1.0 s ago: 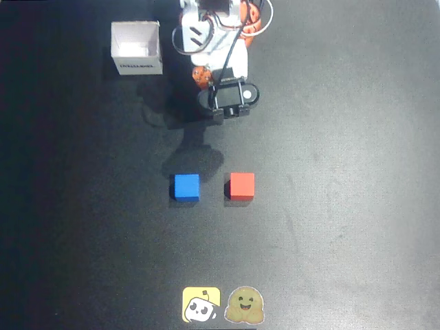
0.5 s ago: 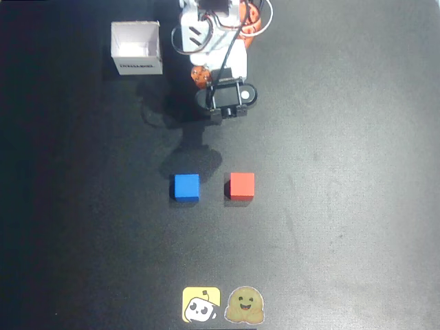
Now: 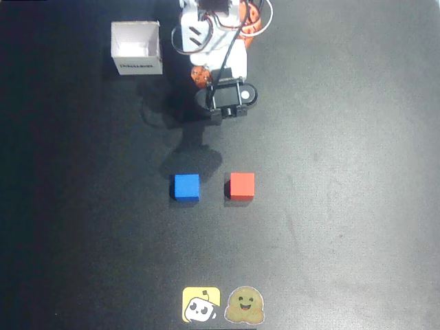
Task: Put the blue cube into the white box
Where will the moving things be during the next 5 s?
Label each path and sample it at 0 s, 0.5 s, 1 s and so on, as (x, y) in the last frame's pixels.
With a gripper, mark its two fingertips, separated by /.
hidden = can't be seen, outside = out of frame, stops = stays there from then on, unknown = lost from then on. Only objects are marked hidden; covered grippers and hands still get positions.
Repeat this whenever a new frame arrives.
blue cube: (187, 188) (187, 188) (187, 188) (187, 188) (187, 188) (187, 188) (187, 188) (187, 188) (190, 188) (193, 184) (173, 147)
gripper: (216, 117)/(216, 117) (216, 117)/(216, 117) (216, 117)/(216, 117) (210, 122)/(210, 122) (185, 167)/(185, 167) (185, 182)/(185, 179) (192, 184)/(194, 168) (194, 197)/(197, 177) (194, 202)/(196, 187) (193, 202)/(196, 190) (175, 165)/(183, 154)

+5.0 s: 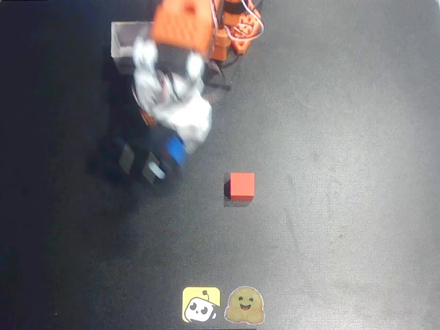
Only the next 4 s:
blue cube: (173, 147) (126, 55) (137, 33) (132, 44) hidden (132, 44) stops
gripper: (175, 165)/(183, 154) (121, 63)/(136, 59) (130, 32)/(145, 30) (128, 32)/(154, 28) (110, 59)/(110, 58) (207, 115)/(207, 115) (222, 139)/(222, 139) (221, 118)/(221, 118) (221, 116)/(221, 116)

